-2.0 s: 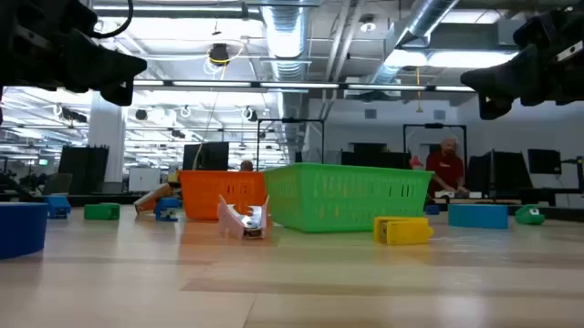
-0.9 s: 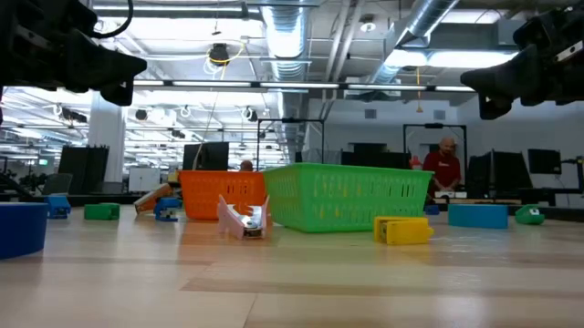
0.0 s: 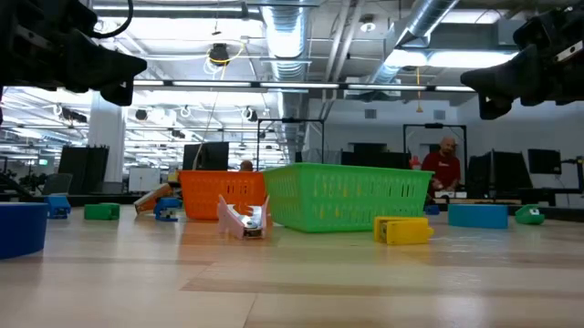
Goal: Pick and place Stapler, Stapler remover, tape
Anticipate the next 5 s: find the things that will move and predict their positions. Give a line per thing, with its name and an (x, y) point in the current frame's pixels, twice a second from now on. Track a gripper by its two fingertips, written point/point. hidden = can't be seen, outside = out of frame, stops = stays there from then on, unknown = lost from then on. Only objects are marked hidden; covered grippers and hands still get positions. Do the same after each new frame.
robot's right gripper: (462, 80)/(461, 80) (462, 80)/(461, 80) (462, 80)/(461, 80) (462, 80)/(461, 80) (462, 80)/(461, 80) (462, 80)/(461, 80) (462, 80)/(461, 80) (463, 47)/(463, 47) outside outside outside

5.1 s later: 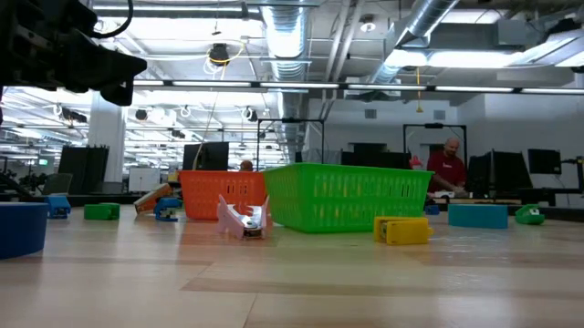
light blue tape roll: (477, 216) (477, 216) (477, 216) (477, 216) (477, 216) (477, 216) (477, 216) (477, 216) (477, 215) (461, 190) (425, 156)
robot's right gripper: outside outside (457, 55)/(457, 56) (481, 97)/(465, 107) (496, 138)/(471, 145) (496, 189)/(473, 190) (494, 214)/(474, 212) (485, 218)/(471, 217) (483, 218)/(478, 218) (462, 190)/(458, 191) (425, 139)/(422, 141)

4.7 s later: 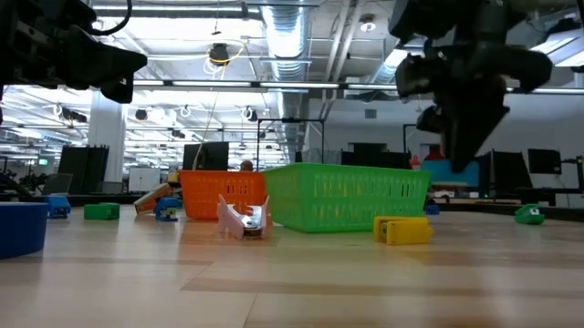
light blue tape roll: (450, 173) (408, 144) (365, 115) (342, 103) (330, 103) (322, 161) hidden hidden hidden hidden hidden
robot's right gripper: (454, 172)/(450, 173) (398, 117)/(396, 120) (355, 101)/(355, 103) (328, 87)/(329, 90) (323, 98)/(325, 100) (316, 157)/(317, 159) (319, 168)/(322, 171) (323, 144)/(331, 153) (336, 109)/(342, 120) (389, 143)/(392, 152) (445, 155)/(455, 164)

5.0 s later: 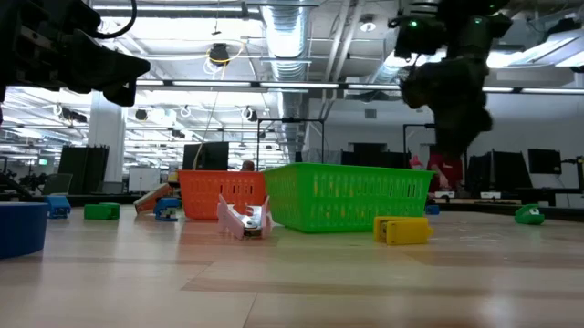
robot's right gripper: (441, 154)/(451, 163) (490, 172)/(508, 178) (499, 178)/(522, 179) (487, 176)/(508, 181) (473, 170)/(495, 175) (490, 188)/(515, 188) (492, 197)/(517, 196) (487, 192)/(516, 190) (513, 207)/(544, 200) (513, 223)/(549, 217) (516, 223)/(552, 217)

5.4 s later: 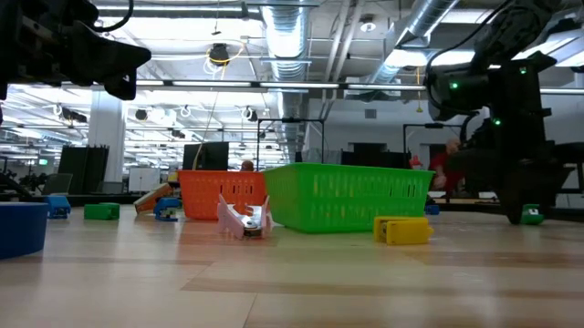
small rounded green stapler: (529, 215) (521, 215) (516, 209) (462, 169) (414, 133) (372, 110) (340, 105) (327, 100) (324, 104) (321, 117) (318, 131)
robot's right gripper: (517, 224)/(538, 222) (517, 224)/(526, 223) (512, 215)/(520, 215) (455, 177)/(462, 178) (405, 128)/(410, 131) (369, 115)/(373, 118) (332, 106)/(335, 110) (330, 109)/(333, 114) (330, 103)/(331, 109) (313, 105)/(315, 111) (321, 146)/(323, 150)

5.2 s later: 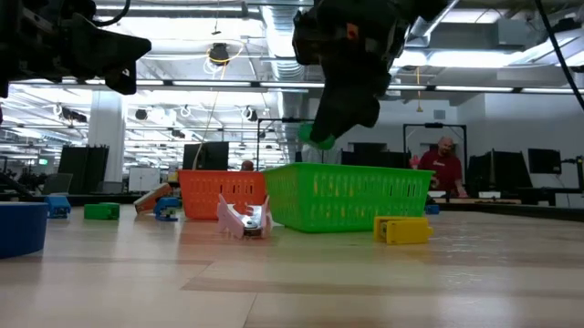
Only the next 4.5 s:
small rounded green stapler: (317, 136) (312, 135) (319, 182) (325, 217) stops
robot's right gripper: (316, 141)/(317, 146) (312, 139)/(314, 145) (314, 138)/(319, 150) (330, 72)/(331, 99) (407, 78)/(393, 102) (556, 137)/(517, 150) outside outside/(580, 208) outside/(581, 223) outside

